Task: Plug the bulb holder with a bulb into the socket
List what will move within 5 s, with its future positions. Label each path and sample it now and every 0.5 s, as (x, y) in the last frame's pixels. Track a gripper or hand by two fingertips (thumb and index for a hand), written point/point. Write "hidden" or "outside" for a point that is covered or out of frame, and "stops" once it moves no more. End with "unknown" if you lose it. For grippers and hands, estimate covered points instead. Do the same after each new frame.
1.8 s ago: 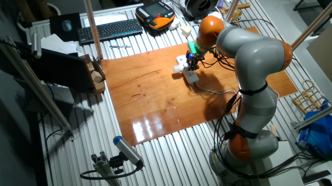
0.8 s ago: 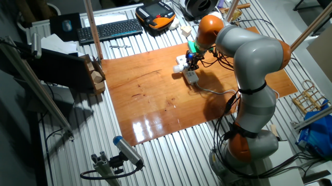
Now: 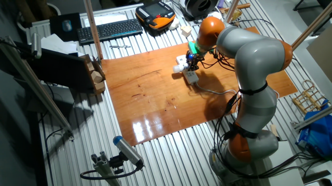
human hand: outside outside outside outside outside outside outside (123, 3)/(124, 6) (115, 3)/(116, 7) (114, 4)/(113, 8) (115, 7)/(114, 12)
gripper: (186, 65)/(188, 71) (186, 64)/(188, 71) (186, 62)/(190, 71) (186, 59)/(190, 67) (183, 61)/(187, 66) (184, 65)/(184, 65) (187, 65)/(187, 65) stops

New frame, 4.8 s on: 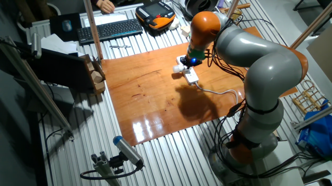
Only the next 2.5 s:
human hand: (114, 7)/(114, 11) (115, 8)/(115, 12) (117, 10)/(117, 14) (123, 12)/(123, 18) (128, 15)/(128, 21) (131, 16)/(132, 23)

